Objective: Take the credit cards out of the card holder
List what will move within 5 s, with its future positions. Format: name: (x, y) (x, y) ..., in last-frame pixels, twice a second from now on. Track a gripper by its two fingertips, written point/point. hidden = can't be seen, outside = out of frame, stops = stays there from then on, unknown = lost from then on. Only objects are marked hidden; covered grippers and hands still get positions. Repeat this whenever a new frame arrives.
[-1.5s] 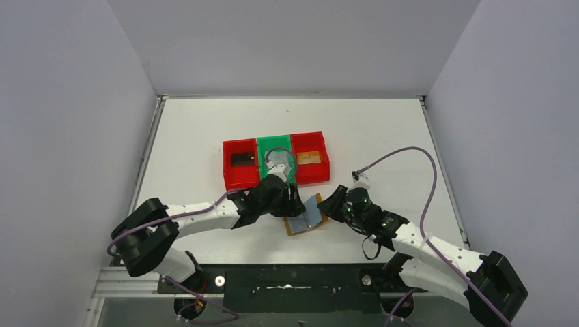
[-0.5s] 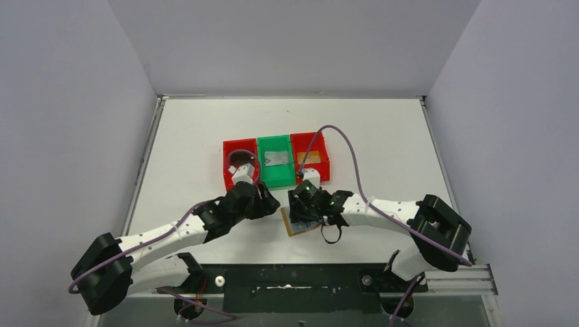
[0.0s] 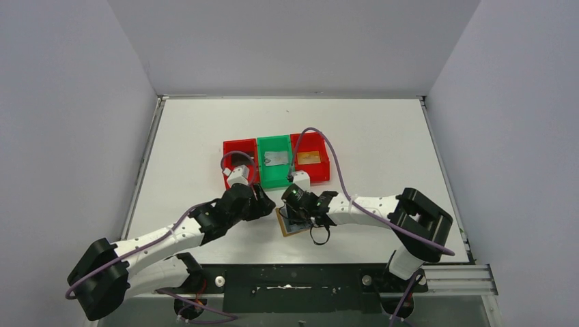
tan card holder with blue sleeves: (298, 219) (301, 219) (304, 220) (307, 220) (308, 220) (310, 221) stops
robot's left gripper: (264, 207)/(274, 204) (268, 207)/(279, 205) (289, 209)/(299, 207) (299, 215)/(308, 212) (302, 217)/(311, 214) (308, 217)/(315, 214) (316, 213)/(323, 211) (329, 217)/(336, 216) (326, 218)/(334, 217) (289, 206)/(300, 204) (259, 201)/(273, 197)
robot's right gripper: (290, 218)/(297, 216) (299, 216)/(302, 217) (303, 215)/(305, 217) (305, 215)/(307, 217) (305, 214)/(308, 217) (305, 213)/(310, 219) (319, 210)/(328, 217) (342, 204)/(347, 209) (341, 207)/(346, 211) (318, 206)/(324, 210) (308, 216)/(316, 219)

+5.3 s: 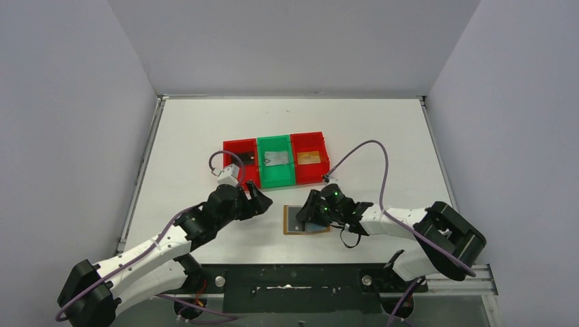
tan card holder with blue sleeves: (307, 220) (287, 225) (287, 225) (287, 225) (288, 225) (289, 224) stops
dark credit card: (297, 220) (277, 225) (277, 225) (277, 225) (278, 225) (278, 224) stops
robot's left gripper: (257, 205)/(271, 201) (254, 216)/(267, 212) (260, 221)/(270, 218) (264, 225)/(273, 223) (267, 228)/(273, 226) (267, 225)/(274, 223) (269, 225)/(276, 223) (272, 225)/(273, 225) (273, 225)/(274, 225) (270, 223)/(276, 222) (274, 223)/(278, 222)
robot's right gripper: (297, 217)/(303, 219) (278, 220)/(285, 222) (285, 211)/(291, 212) (281, 218)/(286, 219) (280, 221)/(285, 222) (281, 221)/(285, 222) (281, 220)/(285, 221) (284, 220)/(287, 221) (286, 221)/(287, 221) stops

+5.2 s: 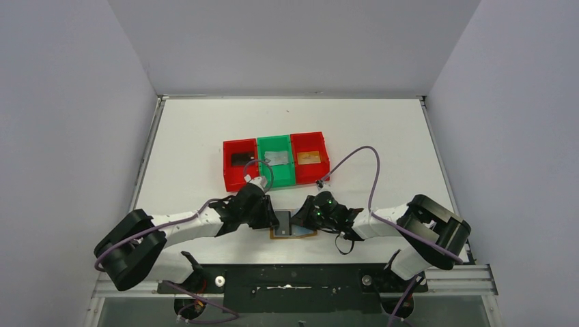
robot's left gripper: (275, 224)/(279, 223) (274, 217)/(280, 216) (278, 222)/(282, 221) (280, 223)/(281, 223) (281, 222)/(281, 222) stops
robot's right gripper: (290, 221)/(290, 221) (290, 221)/(291, 221) (290, 220)/(292, 221) (291, 219)/(293, 220) (295, 218)/(295, 218) (297, 219)/(301, 221) (299, 220)/(299, 220) (302, 218)/(302, 218) (297, 218)/(302, 220) (299, 217)/(299, 217) (303, 216)/(303, 216)

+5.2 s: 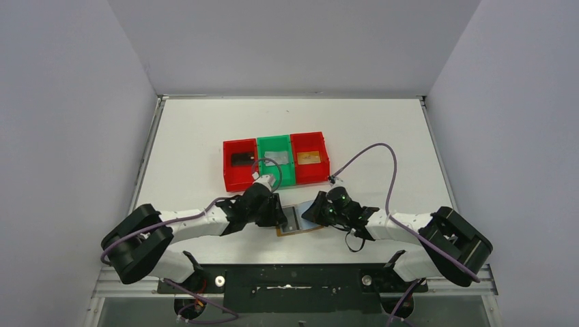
robot's left gripper: (280, 220)/(287, 220) (282, 214)/(290, 214) (283, 220)/(290, 219) (281, 216)/(288, 215) (285, 221)/(292, 219) (285, 214)/(292, 212) (288, 218)/(294, 216) (285, 216)/(293, 214) (291, 218)/(298, 216) (288, 220)/(294, 218) (291, 220)/(291, 220)

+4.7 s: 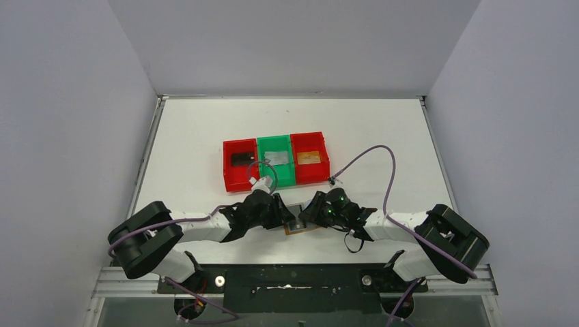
robot's left gripper: (289, 220)/(295, 218) (292, 218)/(292, 218) (295, 214)/(295, 214) (294, 213)/(294, 213) (297, 214)/(297, 214) (298, 217)/(298, 217) (299, 220)/(299, 220) (300, 220)/(300, 220) (300, 221)/(300, 221) (300, 222)/(300, 222) (287, 223)/(294, 224)
robot's right gripper: (299, 217)/(304, 218) (303, 217)/(305, 217) (302, 213)/(307, 215) (306, 211)/(306, 211) (310, 213)/(310, 213) (313, 216)/(313, 216) (315, 218)/(315, 218) stops

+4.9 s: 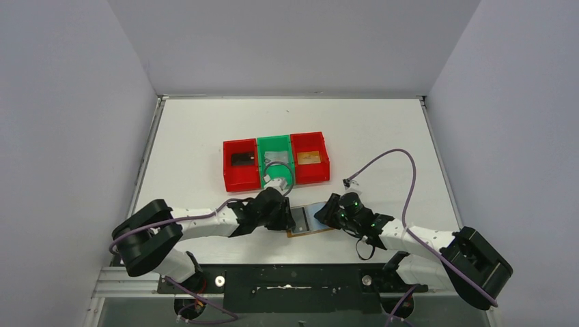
robot's right gripper: (315, 216)/(318, 217) (309, 216)/(312, 217) (306, 218)/(310, 219) (304, 217)/(309, 219) (307, 216)/(307, 216) (310, 218)/(310, 218) (313, 218)/(313, 218) (309, 219)/(313, 220) (308, 215)/(308, 215) (312, 217)/(312, 217) (315, 219)/(315, 219)

